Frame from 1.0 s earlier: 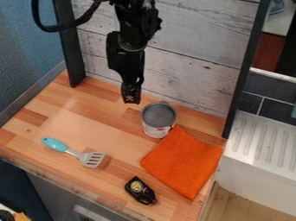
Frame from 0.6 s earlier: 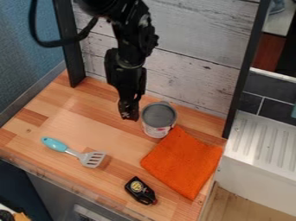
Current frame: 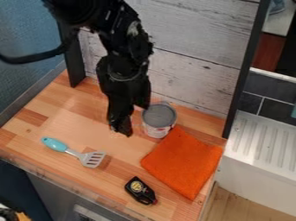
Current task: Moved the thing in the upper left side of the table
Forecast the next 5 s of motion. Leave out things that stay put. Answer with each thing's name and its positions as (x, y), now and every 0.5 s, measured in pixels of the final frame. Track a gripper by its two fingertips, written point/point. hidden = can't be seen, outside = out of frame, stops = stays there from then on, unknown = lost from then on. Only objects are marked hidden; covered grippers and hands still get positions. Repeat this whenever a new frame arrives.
small black syrup bottle: (141, 191) (141, 191) (141, 191) (142, 189) (143, 188) (128, 153) (113, 117) (101, 95) (92, 93) (94, 96) (94, 97)
black robot gripper: (114, 130)/(129, 135) (121, 165)/(137, 170) (122, 187)/(137, 190) (122, 192)/(138, 192) (122, 197)/(139, 195) (110, 162)/(124, 160) (97, 126)/(109, 125) (88, 104)/(98, 103) (82, 102)/(91, 101) (83, 102)/(92, 101) (83, 96)/(91, 95)

